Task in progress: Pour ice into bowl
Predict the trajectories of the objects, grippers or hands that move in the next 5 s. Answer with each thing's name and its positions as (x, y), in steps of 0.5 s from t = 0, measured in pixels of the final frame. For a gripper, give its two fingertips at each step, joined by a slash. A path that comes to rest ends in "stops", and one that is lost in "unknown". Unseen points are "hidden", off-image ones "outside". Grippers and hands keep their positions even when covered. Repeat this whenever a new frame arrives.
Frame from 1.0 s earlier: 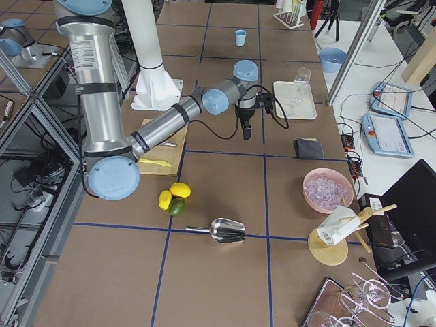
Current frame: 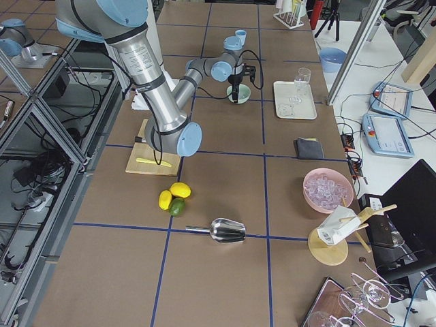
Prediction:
light green bowl: (238, 93) (238, 93) (238, 93) (237, 93) (237, 85) (236, 96) (235, 120) (234, 142) (232, 151) (230, 160) hidden
robot's right gripper: (237, 93)/(236, 103) (237, 95)/(236, 103) (236, 99)/(235, 106) (236, 101)/(236, 103) (235, 92)/(235, 93) (239, 97)/(239, 98) (243, 128)/(243, 128) (232, 161)/(232, 162) (231, 174)/(231, 175) (231, 171)/(232, 177) (238, 162)/(239, 180)

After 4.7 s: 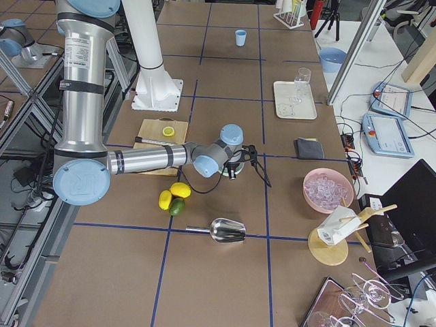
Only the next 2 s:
robot's right gripper: (232, 167)/(234, 177) (240, 165)/(242, 183) (246, 192)/(251, 212) (240, 212)/(241, 237) (235, 216)/(236, 241)

